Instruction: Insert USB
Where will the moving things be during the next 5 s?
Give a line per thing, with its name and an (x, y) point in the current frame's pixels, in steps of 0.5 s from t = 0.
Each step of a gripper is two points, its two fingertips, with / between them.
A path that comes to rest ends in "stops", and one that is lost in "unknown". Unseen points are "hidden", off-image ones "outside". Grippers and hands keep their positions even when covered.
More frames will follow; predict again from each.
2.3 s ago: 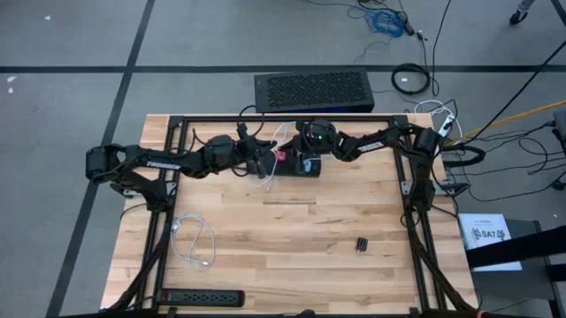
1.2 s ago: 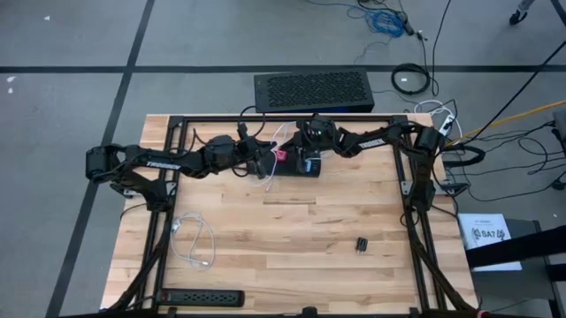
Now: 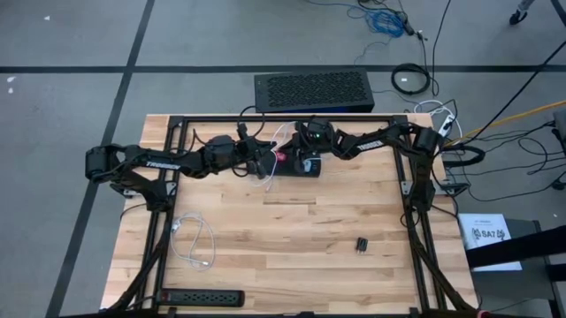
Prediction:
black power strip: (283, 164) (283, 162) (283, 162) (283, 175) (282, 189) stops
pink USB charger: (281, 155) (280, 152) (280, 152) (280, 166) (279, 179) stops
light blue USB charger: (306, 165) (305, 163) (305, 163) (304, 178) (303, 193) stops
white USB cable: (274, 155) (274, 153) (275, 152) (272, 162) (270, 172) (269, 172) (267, 165) (267, 162) (267, 159) stops
white USB cable: (317, 142) (317, 141) (317, 141) (316, 150) (316, 159) stops
robot's left gripper: (276, 143)/(277, 144) (276, 143)/(276, 144) (275, 143)/(275, 144) (275, 144)/(275, 145) (277, 150)/(277, 152) (278, 150)/(278, 151) (272, 135)/(272, 135) (270, 128)/(271, 128) stops
robot's right gripper: (279, 151)/(279, 151) (281, 149)/(281, 149) (282, 148)/(282, 148) (279, 159)/(279, 159) (278, 171)/(278, 171) (282, 171)/(283, 167) (295, 155)/(299, 150) (290, 142)/(295, 139) (276, 128)/(281, 124) (278, 131)/(280, 130) (282, 134)/(289, 130)

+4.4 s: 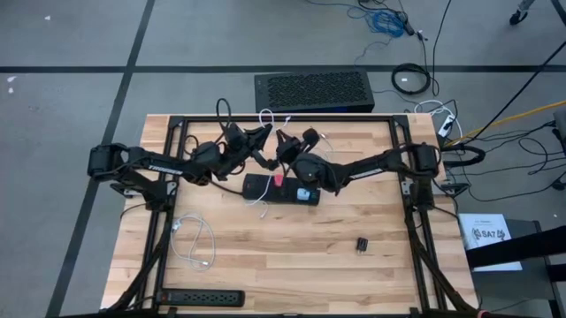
white USB cable: (267, 157) (267, 157) (267, 158) (268, 161) (269, 170) (267, 177) (265, 177) (264, 175) (265, 173) (266, 166) (266, 158)
robot's left gripper: (271, 125)/(271, 125) (272, 126)/(272, 126) (273, 127)/(273, 128) (274, 129)/(274, 130) (279, 147)/(279, 147) (276, 164)/(276, 164) (267, 155)/(267, 156) (267, 152)/(267, 152) (266, 149)/(266, 149) (270, 136)/(270, 136) (270, 124)/(271, 124)
robot's right gripper: (278, 128)/(279, 127) (282, 136)/(288, 131) (284, 121)/(290, 118) (281, 121)/(281, 121) (278, 167)/(278, 167) (277, 180)/(277, 180) (272, 173)/(272, 171) (274, 169)/(273, 160) (300, 159)/(303, 150) (289, 151)/(294, 144) (284, 130)/(293, 124)

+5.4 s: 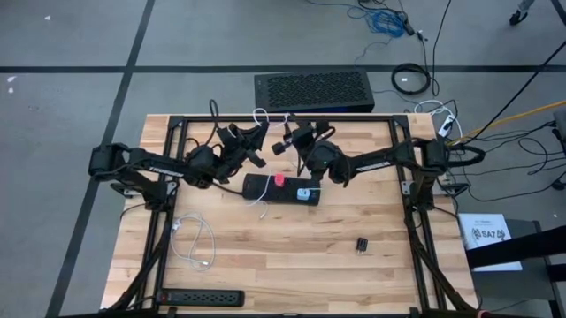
white USB cable: (266, 155) (266, 155) (266, 155) (268, 158) (267, 165) (266, 177) stops
robot's left gripper: (268, 122)/(268, 122) (269, 123)/(269, 123) (270, 125)/(270, 125) (275, 130)/(275, 130) (269, 136)/(269, 136) (267, 156)/(267, 156) (263, 159)/(263, 159) stops
robot's right gripper: (284, 116)/(291, 113) (286, 111)/(290, 109) (286, 110)/(289, 108) (287, 115)/(287, 115) (287, 148)/(287, 148) (281, 177)/(281, 177) (280, 178)/(280, 178) (279, 177)/(279, 177) (281, 178)/(281, 178) stops

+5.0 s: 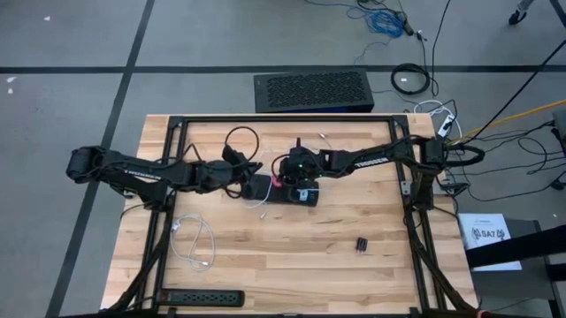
black power strip: (280, 190) (280, 190) (283, 191) (282, 191) (280, 191) (280, 190) (280, 190) (277, 175) (276, 157) (278, 158) (268, 155)
pink USB charger: (278, 181) (278, 181) (280, 181) (279, 181) (278, 181) (278, 181) (278, 180) (274, 165) (273, 148) (274, 148) (265, 145)
light blue USB charger: (302, 194) (302, 194) (305, 195) (303, 195) (302, 195) hidden hidden hidden hidden (297, 160) (288, 156)
white USB cable: (264, 181) (264, 181) (265, 181) (264, 181) (264, 183) (261, 184) (259, 185) (255, 171) (255, 158) (256, 158) (248, 157)
white USB cable: (316, 161) (316, 161) (316, 161) (316, 161) (316, 161) (315, 160) (313, 160) (312, 155) (313, 138) stops
robot's left gripper: (262, 163)/(262, 164) (262, 165)/(262, 166) (262, 166)/(262, 166) (262, 165)/(263, 166) (265, 157)/(269, 165) (254, 141)/(260, 152) (238, 162)/(238, 163) (238, 170)/(238, 170) (235, 167)/(235, 167) (234, 173)/(234, 173) (234, 173)/(234, 173)
robot's right gripper: (281, 182)/(281, 182) (282, 183)/(283, 182) (282, 182)/(283, 178) (288, 182)/(289, 171) (290, 184)/(291, 173) (291, 190)/(292, 178) (281, 206)/(281, 204) (273, 187)/(273, 187) (275, 161)/(275, 160) (308, 170)/(308, 170) (290, 162)/(290, 162)

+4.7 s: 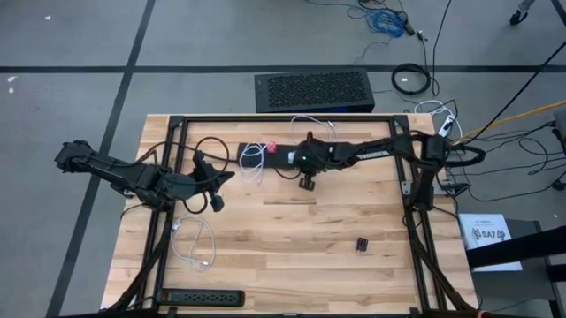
black power strip: (274, 156) (263, 154) (252, 151) (250, 151) (238, 146) (231, 143) stops
pink USB charger: (271, 147) (260, 144) (249, 142) (248, 141) (235, 137) (226, 134) stops
light blue USB charger: (294, 157) (283, 154) (271, 151) (270, 151) (257, 145) (250, 141) stops
white USB cable: (253, 158) (243, 155) (233, 152) (232, 152) (221, 149) (215, 148) stops
white USB cable: (313, 134) (308, 134) (303, 134) (302, 134) (298, 135) stops
black USB charger: (362, 245) (362, 245) (362, 245) (362, 245) (362, 245) (362, 245) (362, 245) (362, 245) (372, 245) (379, 245) (381, 246)
robot's left gripper: (234, 173)/(234, 173) (233, 174)/(233, 174) (248, 178)/(248, 178) (264, 156)/(264, 157) (252, 154)/(252, 154) (241, 149)/(241, 149) (242, 184)/(242, 184) (245, 195)/(245, 195) (240, 211)/(240, 212) (241, 207)/(241, 208) (242, 207)/(242, 207)
robot's right gripper: (302, 167)/(302, 167) (279, 160)/(279, 160) (287, 156)/(287, 156) (308, 164)/(308, 164) (310, 168)/(310, 168) (316, 171)/(316, 171) (342, 220)/(342, 220) (362, 238)/(369, 235) (351, 248)/(360, 245) (351, 249)/(366, 245) (373, 243)/(388, 238)

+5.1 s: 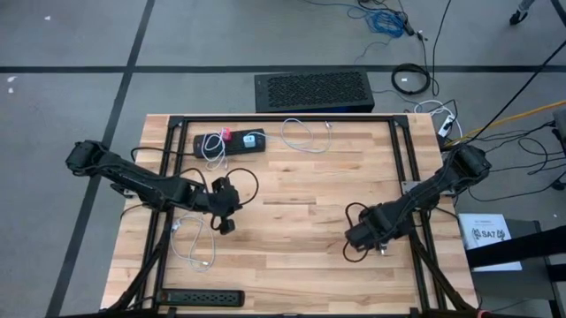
robot's right gripper: (374, 244)/(389, 238) (368, 248)/(382, 243) (378, 263)/(391, 255) (392, 264)/(392, 264) (385, 249)/(385, 249) (379, 241)/(379, 241) (363, 243)/(368, 239) (367, 251)/(377, 238) (363, 251)/(373, 238) (365, 251)/(374, 241) (367, 251)/(371, 247)

